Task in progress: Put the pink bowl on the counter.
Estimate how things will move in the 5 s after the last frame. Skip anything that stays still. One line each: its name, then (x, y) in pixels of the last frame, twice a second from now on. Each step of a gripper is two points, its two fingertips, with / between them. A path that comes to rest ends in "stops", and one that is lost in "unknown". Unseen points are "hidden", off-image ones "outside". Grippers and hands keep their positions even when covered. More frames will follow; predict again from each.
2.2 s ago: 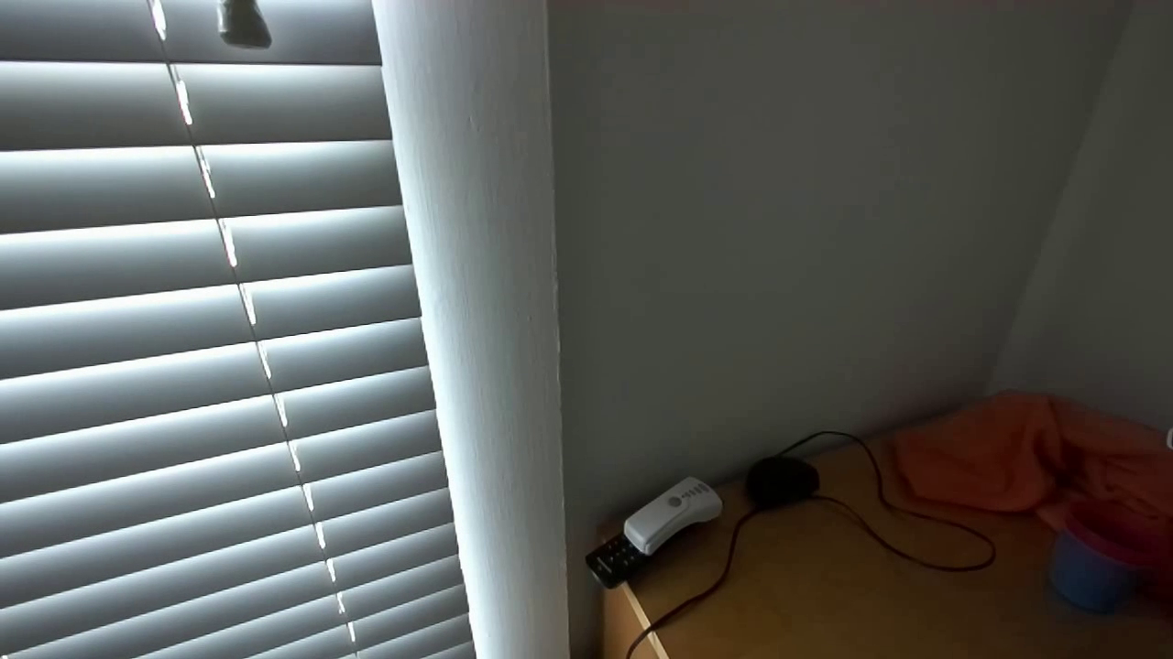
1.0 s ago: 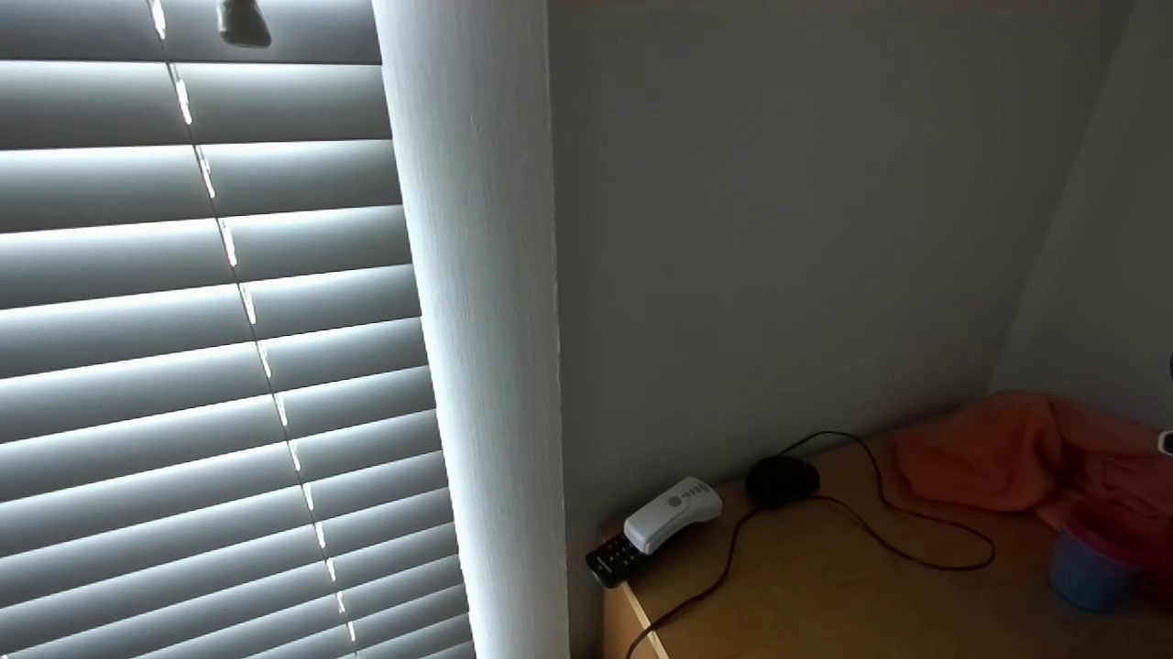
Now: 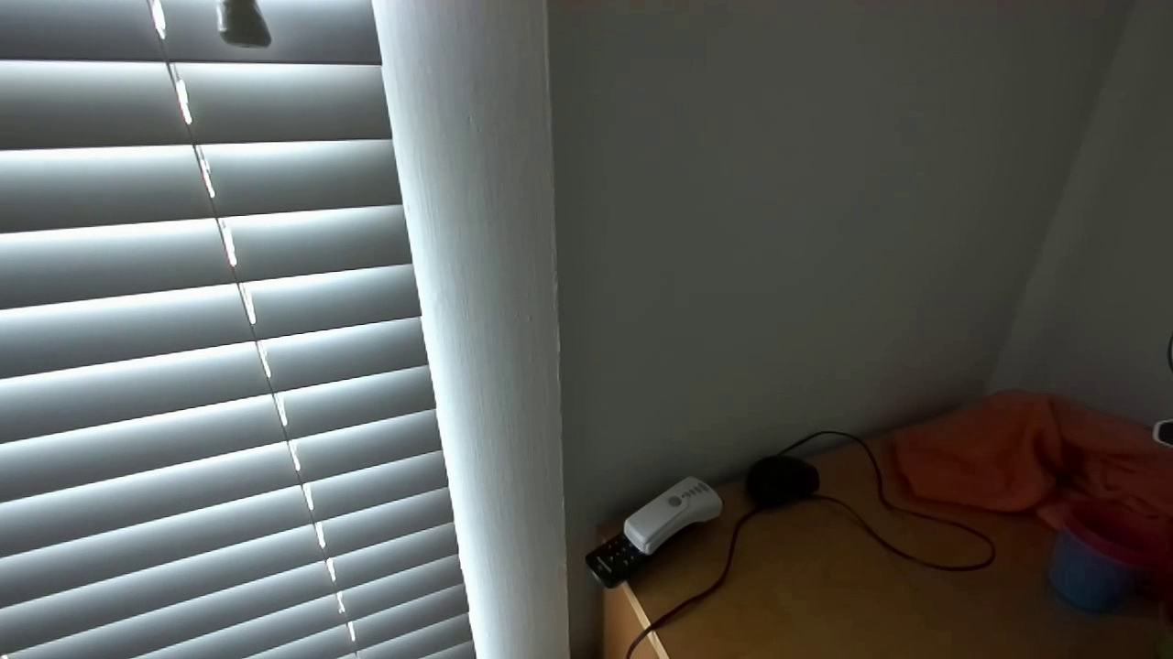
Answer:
pink bowl: hidden hidden hidden hidden hidden hidden hidden (1148, 620) (1102, 633) (1058, 643) (1036, 646)
black robot gripper: outside outside outside outside outside outside outside outside (1114, 634)/(1136, 648) (1060, 647)/(1088, 657) (1029, 649)/(1074, 657)

